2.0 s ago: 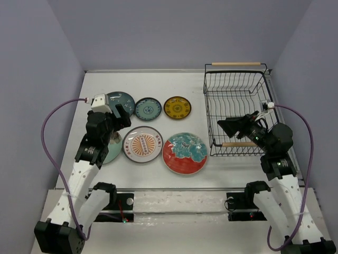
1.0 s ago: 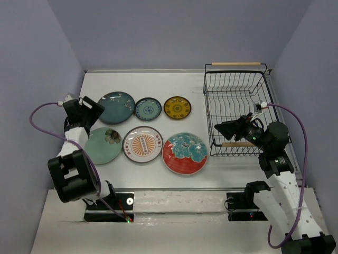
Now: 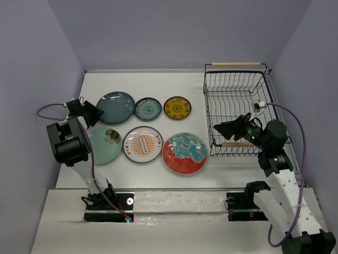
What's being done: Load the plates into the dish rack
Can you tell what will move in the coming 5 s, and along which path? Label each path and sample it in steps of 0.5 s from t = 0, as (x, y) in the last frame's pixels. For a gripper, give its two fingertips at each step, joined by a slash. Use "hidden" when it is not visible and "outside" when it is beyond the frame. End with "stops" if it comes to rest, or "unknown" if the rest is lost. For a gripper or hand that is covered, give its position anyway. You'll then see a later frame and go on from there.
large dark teal plate: (116, 107) (117, 103) (111, 98) (148, 97) (170, 116) (184, 117) (219, 87) (259, 74) (259, 80) (259, 86) (256, 90)
robot's left gripper: (98, 118)/(103, 111) (101, 107)/(101, 107) (92, 103)/(92, 103) (125, 96)/(125, 96) (148, 109)/(148, 109) (156, 112)/(160, 113) (143, 117)/(154, 126) (146, 130)/(158, 143) (144, 132)/(157, 145) (145, 132)/(158, 144) (146, 132)/(160, 143)
robot's right gripper: (214, 125)/(219, 123) (212, 124)/(218, 123) (207, 123)/(212, 121) (193, 114)/(199, 111) (190, 111)/(197, 108) (188, 114)/(189, 114) (231, 80)/(232, 80) (268, 69)/(269, 69) (262, 72)/(263, 72) (269, 77)/(270, 77) (264, 83)/(265, 83)

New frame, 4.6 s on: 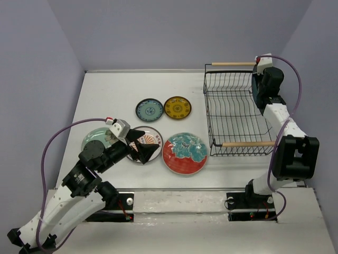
large dark teal plate: (258, 86) (256, 91) (255, 93) (256, 93) stops
robot's left gripper: (146, 132)/(159, 144) (147, 132)/(160, 143) (147, 132)/(161, 143) (147, 131)/(161, 142) (147, 131)/(162, 142) (147, 131)/(162, 141) (148, 131)/(162, 140) (148, 126)/(164, 132) (131, 110)/(144, 104) (132, 107)/(143, 101) (135, 113)/(140, 110)
robot's right gripper: (267, 78)/(267, 78) (264, 85)/(265, 85) (263, 87)/(263, 87) (265, 87)/(266, 87) (267, 86)/(268, 86) (265, 86)/(266, 86) (264, 81)/(278, 82) (256, 66)/(271, 71) (215, 90)/(222, 89) (196, 112)/(201, 109) (196, 112)/(200, 109)

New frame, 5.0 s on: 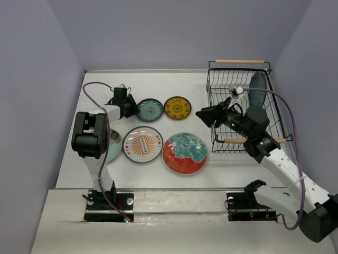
small blue patterned plate: (149, 110) (152, 100) (160, 105) (171, 123) (199, 93) (234, 81) (243, 91) (240, 96) (239, 97) (237, 101) (235, 103)
robot's left gripper: (135, 113)/(140, 110) (129, 102)/(129, 102) (149, 105)/(149, 105) (158, 115)/(158, 116) (142, 110)/(156, 116) (146, 113)/(160, 121) (148, 114)/(162, 123) (148, 115)/(162, 123) (148, 115)/(162, 122) (149, 117)/(163, 123) (148, 118)/(163, 123)
robot's right gripper: (195, 112)/(200, 109) (189, 114)/(197, 109) (181, 116)/(189, 109) (180, 118)/(183, 116) (200, 86)/(200, 86) (253, 83)/(253, 83) (258, 81)/(258, 81) (254, 87)/(254, 87) (247, 92)/(257, 91) (247, 84)/(258, 84) (234, 88)/(245, 86)

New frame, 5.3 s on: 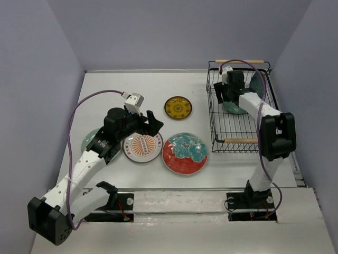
small blue patterned plate: (235, 103) (235, 103) (235, 103) (235, 102) (237, 101) (239, 98) (241, 96) (247, 94) (252, 97) (254, 97) (255, 97)
robot's left gripper: (148, 118)/(163, 123) (149, 118)/(163, 124) (150, 117)/(164, 124) (150, 117)/(164, 124) (150, 117)/(164, 124) (149, 117)/(163, 124) (150, 117)/(164, 124) (150, 117)/(164, 125) (150, 117)/(164, 125) (151, 118)/(165, 125) (155, 122)/(169, 126)
robot's right gripper: (221, 98)/(233, 94) (224, 107)/(236, 102) (227, 107)/(238, 102) (226, 109)/(237, 104) (230, 102)/(237, 99) (243, 98)/(247, 97) (253, 95)/(254, 94) (259, 92)/(260, 92) (257, 90)/(262, 90) (252, 85)/(263, 86) (219, 83)/(225, 83)

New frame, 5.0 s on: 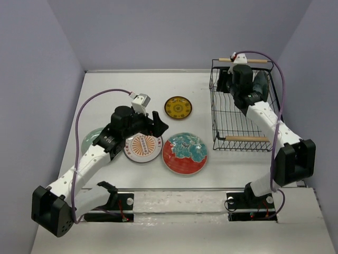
small yellow plate: (178, 107) (178, 107) (178, 107) (176, 109) (171, 99) (175, 109) (186, 93) (243, 84) (247, 89) (246, 94) (247, 97)
robot's left gripper: (154, 121)/(168, 126) (162, 110)/(173, 109) (161, 111)/(167, 110) (162, 106)/(162, 106) (157, 94)/(157, 94) (160, 102)/(160, 102) (147, 112)/(161, 117) (145, 125)/(159, 132) (148, 128)/(162, 138) stops
robot's right gripper: (219, 81)/(228, 81) (222, 83)/(222, 83) (217, 88)/(220, 87) (206, 92)/(213, 90) (186, 105)/(194, 100) (182, 109)/(188, 105) (196, 92)/(196, 91) (252, 82)/(252, 82) (257, 88)/(258, 88) (254, 92)/(255, 92) (249, 92)/(257, 92)

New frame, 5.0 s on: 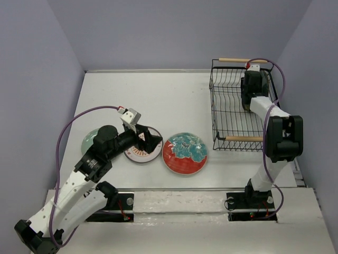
white plate with orange sunburst: (143, 144) (143, 144) (143, 144) (143, 144) (143, 144) (142, 147) (143, 134) (215, 60) (242, 77) (243, 81) (243, 87)
robot's left gripper: (148, 128)/(162, 137) (148, 127)/(162, 136) (126, 120)/(144, 124) (118, 117)/(137, 119) (120, 118)/(139, 120) (120, 118)/(139, 120) (120, 118)/(138, 121) (120, 118)/(138, 122) (124, 119)/(142, 124) stops
robot's right gripper: (249, 92)/(257, 92) (242, 83)/(257, 84) (182, 94)/(183, 94) (151, 127)/(157, 123) (151, 133)/(158, 131) (152, 136)/(153, 136) (152, 121)/(152, 121) (229, 57)/(230, 57) (258, 70)/(258, 70) (256, 73)/(256, 73) (254, 79)/(254, 79)

